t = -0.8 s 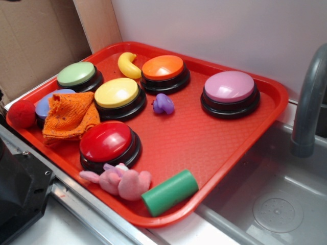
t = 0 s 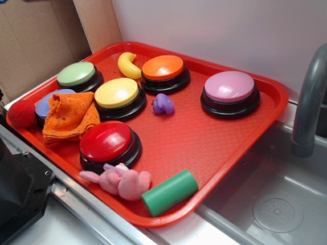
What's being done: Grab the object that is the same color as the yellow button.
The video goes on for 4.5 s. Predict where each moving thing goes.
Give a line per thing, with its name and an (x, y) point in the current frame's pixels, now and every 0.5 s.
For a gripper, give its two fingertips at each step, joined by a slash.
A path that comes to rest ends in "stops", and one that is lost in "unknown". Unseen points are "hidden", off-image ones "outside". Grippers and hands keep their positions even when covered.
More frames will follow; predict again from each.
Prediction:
yellow toy banana: (128, 65) (128, 65) (128, 65) (128, 65) (129, 66) (129, 66) (130, 67) (128, 60) (127, 20) (133, 7)
robot's right gripper: (7, 4)/(44, 1) (62, 16)/(104, 3) (92, 43)/(126, 28) (106, 63)/(135, 48) (113, 76)/(137, 57) (117, 85)/(141, 69) (123, 83)/(140, 71) (122, 78)/(139, 70) (114, 37)/(136, 33) (110, 23)/(132, 25)

